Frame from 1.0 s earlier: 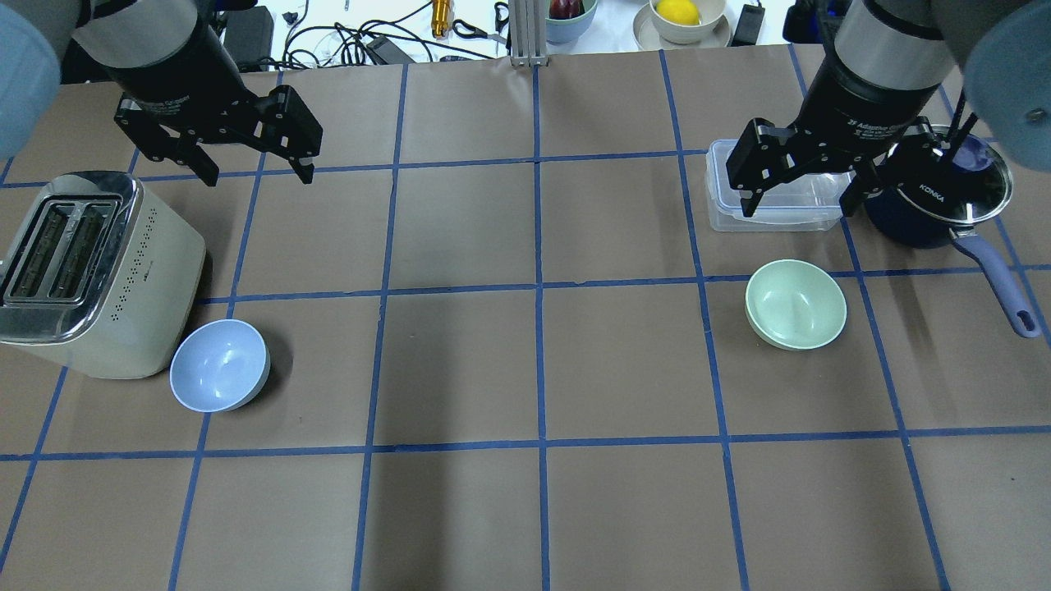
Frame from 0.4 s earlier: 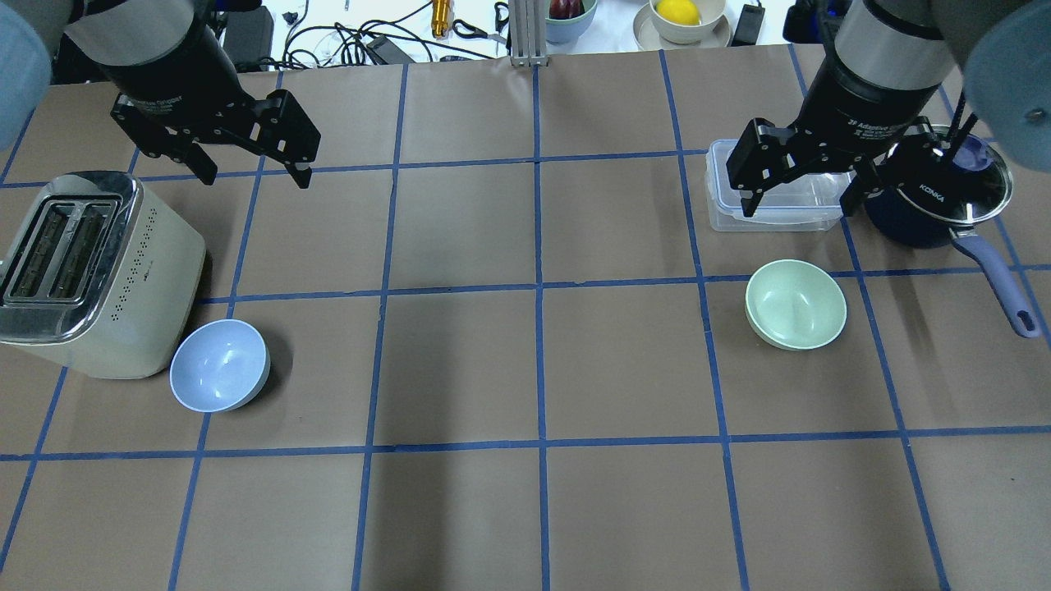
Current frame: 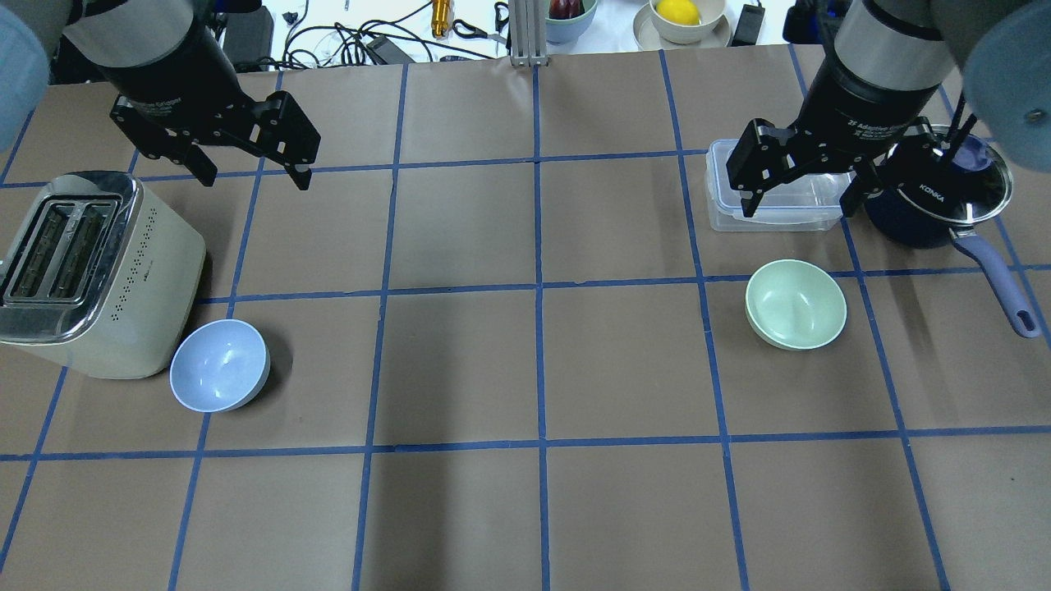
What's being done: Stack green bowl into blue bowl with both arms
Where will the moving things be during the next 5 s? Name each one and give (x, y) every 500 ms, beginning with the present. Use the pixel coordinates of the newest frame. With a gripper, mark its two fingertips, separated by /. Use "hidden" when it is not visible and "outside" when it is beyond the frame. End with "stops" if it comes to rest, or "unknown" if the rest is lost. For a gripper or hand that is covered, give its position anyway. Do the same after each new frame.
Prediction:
blue bowl: (220, 366) (220, 366) (220, 366) (220, 366) (220, 366) (220, 367) (220, 373) (272, 339) (412, 307) (504, 274) (529, 261)
green bowl: (795, 305) (795, 305) (795, 305) (795, 305) (795, 305) (795, 305) (795, 305) (795, 305) (798, 312) (811, 292) (816, 274)
robot's left gripper: (216, 182)/(304, 184) (216, 186)/(304, 188) (214, 203)/(302, 202) (222, 282)/(300, 278) (233, 353)/(297, 344) (238, 376)/(296, 369) (269, 374)/(277, 373) (340, 327)/(343, 327) (490, 292)/(493, 292) (554, 259)/(557, 259) (557, 253)/(568, 251)
robot's right gripper: (749, 210)/(839, 210) (749, 210)/(839, 210) (747, 211)/(837, 211) (746, 219)/(835, 220) (779, 211)/(861, 212) (828, 252)/(898, 255) (818, 296)/(881, 298) (808, 314)/(866, 316) (829, 321)/(840, 322) (847, 301)/(851, 301) (855, 282)/(858, 282)

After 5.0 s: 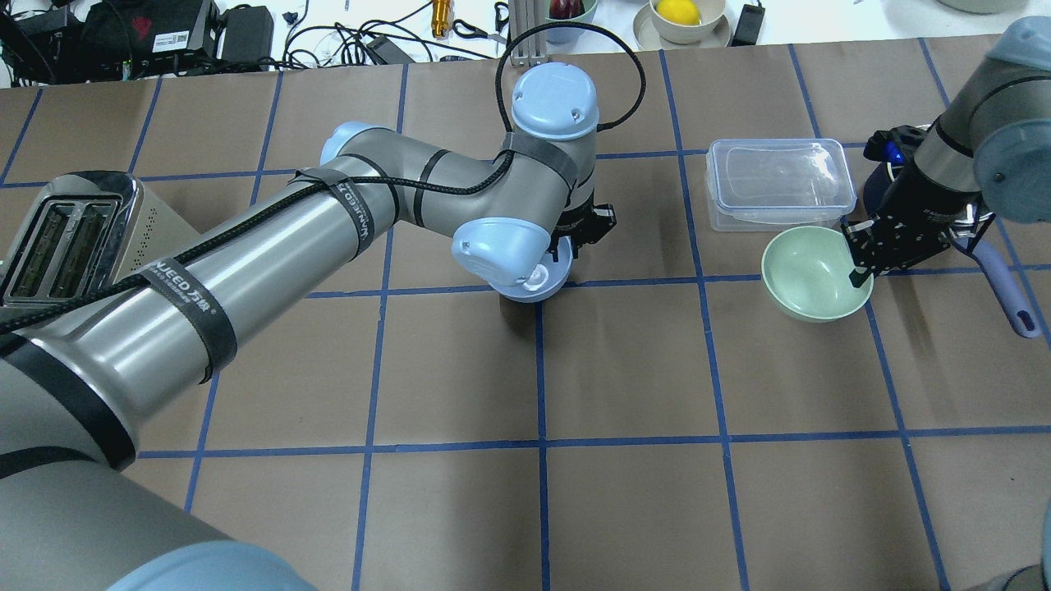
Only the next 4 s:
green bowl: (816, 274) (792, 263) (687, 239) (606, 235) (540, 240) (536, 251) stops
robot's left gripper: (557, 253)/(568, 251) (465, 209)/(524, 200) (282, 186)/(355, 187) (205, 184)/(290, 187) (203, 192)/(287, 194) (197, 166)/(283, 164) stops
robot's right gripper: (855, 282)/(858, 282) (836, 276)/(839, 276) (720, 249)/(723, 249) (606, 251)/(609, 252) (583, 257)/(586, 258) (564, 254)/(579, 257) (564, 222)/(615, 234) (651, 208)/(724, 219) (738, 227)/(827, 230)

